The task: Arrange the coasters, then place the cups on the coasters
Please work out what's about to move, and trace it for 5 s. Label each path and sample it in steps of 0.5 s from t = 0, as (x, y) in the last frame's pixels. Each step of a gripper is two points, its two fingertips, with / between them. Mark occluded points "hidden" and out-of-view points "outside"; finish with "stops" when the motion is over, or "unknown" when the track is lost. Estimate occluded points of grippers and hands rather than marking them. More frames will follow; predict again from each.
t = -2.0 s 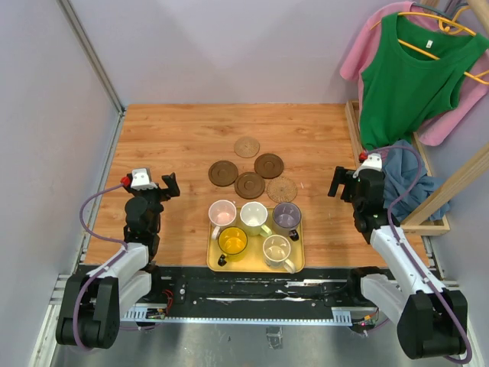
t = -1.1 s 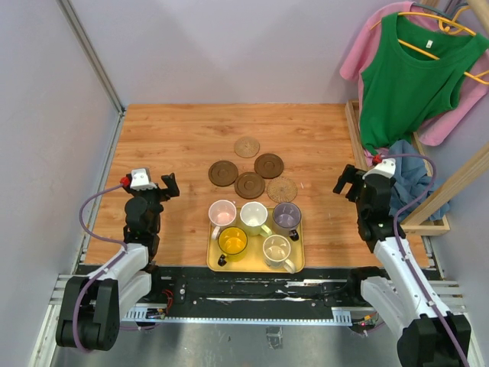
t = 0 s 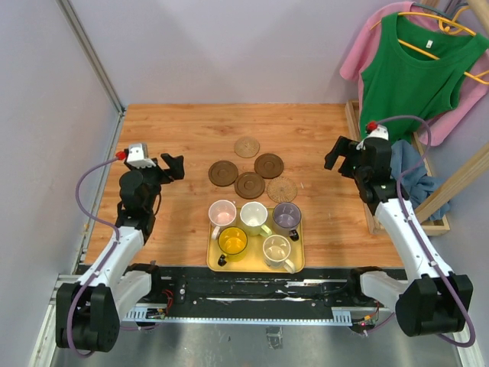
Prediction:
dark brown wooden coaster: (223, 173) (223, 173) (223, 173) (223, 173) (223, 173) (221, 172) (211, 167) (202, 163) (202, 163) hidden hidden
dark brown wooden coaster: (269, 166) (269, 166) (269, 166) (269, 166) (269, 166) (271, 166) (285, 165) (309, 162) stops
robot's left gripper: (157, 159)/(182, 156) (186, 160)/(196, 160) (208, 163)/(208, 163) (223, 169)/(223, 169) (227, 173)/(227, 173) (223, 171)/(223, 171) (204, 163)/(204, 163) (204, 148)/(204, 148) (218, 151)/(218, 151) (247, 178)/(247, 178) (249, 186)/(249, 186)
robot's right gripper: (327, 156)/(353, 163) (313, 142)/(327, 143) (291, 155)/(292, 155) (269, 160)/(273, 159) (267, 166)/(268, 166) (268, 167)/(269, 166) (294, 163)/(294, 163) (314, 161)/(315, 161) (307, 154)/(308, 154) (290, 180)/(290, 180) (282, 190)/(282, 190)

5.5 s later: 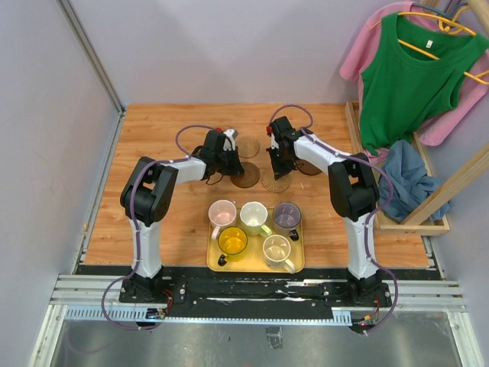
dark brown wooden coaster: (244, 175) (238, 168) (231, 161) stops
light woven coaster: (276, 180) (279, 171) (283, 161) stops
light woven coaster: (247, 147) (247, 146) (248, 144) (248, 144) (248, 144) (250, 149) (254, 158) (254, 165) (255, 161) stops
robot's left gripper: (243, 171)/(243, 171) (233, 159)/(233, 159) (226, 158)/(226, 158) (226, 158)/(226, 158) (226, 158)/(226, 158) (222, 159)/(224, 158) (222, 159)/(224, 159) (226, 162)/(226, 161) (228, 163)/(228, 163) (231, 159)/(231, 159) (223, 132)/(224, 132)
robot's right gripper: (276, 178)/(277, 178) (285, 158)/(286, 158) (271, 135)/(271, 134) (248, 139)/(249, 138) (248, 142)/(249, 142) (255, 152)/(255, 152) (256, 162)/(256, 162) (257, 168)/(257, 168) (257, 165)/(258, 165) (258, 163)/(259, 163) (258, 137)/(281, 130)

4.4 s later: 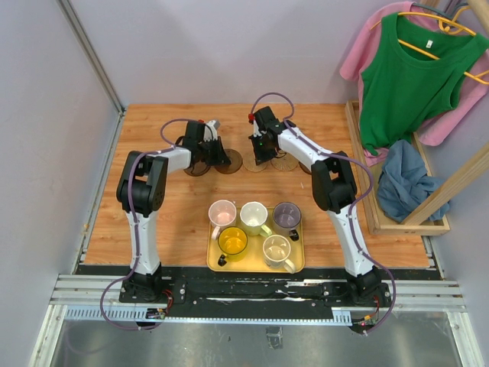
robot's left gripper: (231, 162)/(231, 162) (227, 138)/(229, 138) (205, 130)/(213, 131) (182, 136)/(205, 134) (189, 150)/(189, 150) (191, 156)/(191, 156) (196, 162)/(196, 162) (197, 160)/(197, 160) (191, 158)/(192, 158) (195, 154)/(195, 154) (221, 151)/(221, 151)
robot's right gripper: (257, 164)/(258, 164) (262, 145)/(266, 143) (277, 113)/(307, 108) (284, 127)/(314, 123) (297, 128)/(300, 127) (297, 133)/(298, 133) (299, 137)/(300, 137) (293, 151)/(293, 151) (289, 152)/(289, 152) (288, 153)/(289, 153) (289, 158)/(290, 158)

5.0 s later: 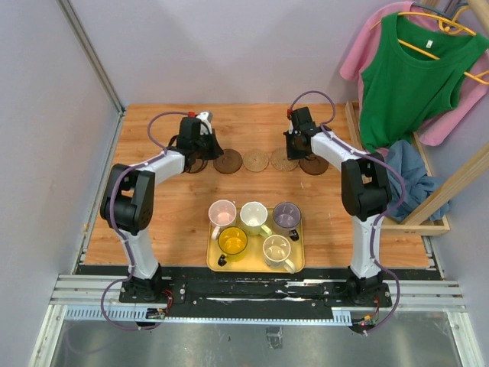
robot's left gripper: (223, 152)/(223, 152) (229, 159)/(229, 159) (231, 162)/(232, 162) (228, 159)/(228, 159) (224, 158)/(224, 158) (224, 157)/(224, 157) (226, 155)/(226, 155) (219, 148)/(222, 148) (204, 156)/(209, 156) (200, 157)/(205, 157) (200, 158)/(205, 158)
robot's right gripper: (289, 159)/(290, 159) (290, 159)/(291, 159) (287, 156)/(287, 156) (284, 161)/(285, 161) (284, 161)/(284, 161) (284, 162)/(285, 162) (287, 160)/(288, 160) (297, 144)/(300, 143) (315, 155)/(317, 155) (316, 160)/(317, 160) (317, 163)/(318, 163)

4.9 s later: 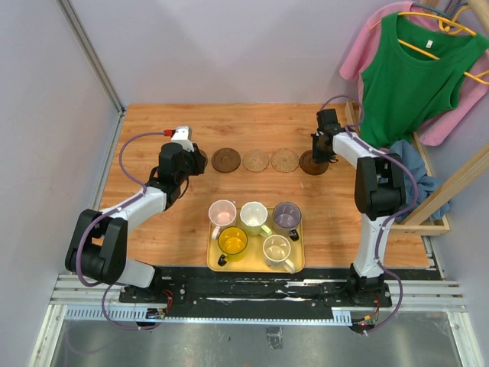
robot's left gripper: (200, 158)/(205, 158) (201, 158)/(205, 158) (202, 158)/(206, 158) (202, 158)/(207, 158) (192, 154)/(213, 153) (194, 164)/(216, 165) (199, 174)/(222, 176) (201, 182)/(223, 184) stops
robot's right gripper: (316, 162)/(317, 162) (317, 162)/(318, 162) (321, 159)/(322, 159) (320, 156)/(321, 156) (320, 146)/(335, 148) (313, 169)/(331, 169) (301, 201)/(325, 196) (295, 224)/(315, 218) (294, 233)/(312, 227) (289, 238)/(305, 232) (288, 239)/(300, 234)

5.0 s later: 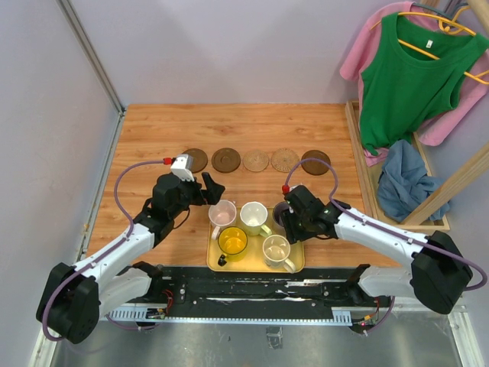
purple cup with black handle: (287, 219) (287, 215) (288, 206) (289, 200) hidden hidden hidden (319, 148) (319, 150) stops
robot's right gripper: (288, 239)/(300, 235) (292, 237)/(296, 236) (293, 237)/(297, 236) (299, 214)/(303, 213) (314, 179)/(318, 178) (324, 171)/(328, 171) (321, 168)/(325, 168) (319, 167)/(322, 167) (319, 169)/(323, 169) stops

